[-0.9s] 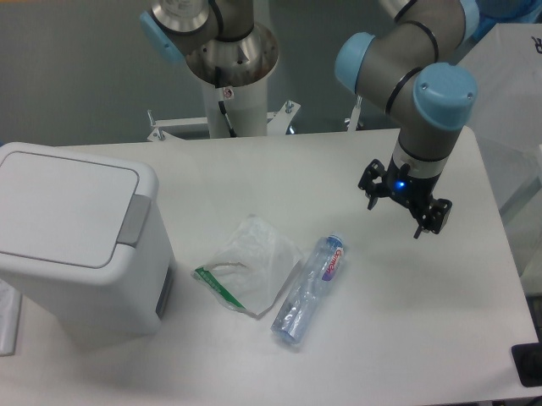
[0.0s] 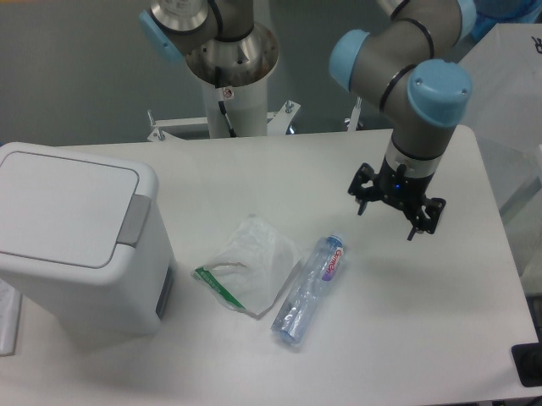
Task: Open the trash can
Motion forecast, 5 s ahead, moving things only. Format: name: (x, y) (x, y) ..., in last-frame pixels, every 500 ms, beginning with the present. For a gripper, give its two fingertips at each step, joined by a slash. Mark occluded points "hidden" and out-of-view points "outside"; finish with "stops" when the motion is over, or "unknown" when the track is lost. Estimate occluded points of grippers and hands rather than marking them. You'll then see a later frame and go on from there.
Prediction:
gripper: (414, 235)/(368, 212) (369, 239)/(314, 227) (312, 228)/(252, 212) (225, 245)/(166, 221) (210, 245)/(151, 219) (198, 245)/(138, 217) (192, 247)/(134, 219) (194, 250)/(136, 223) (195, 253)/(138, 226) (195, 253)/(138, 226) (224, 248)/(160, 223)

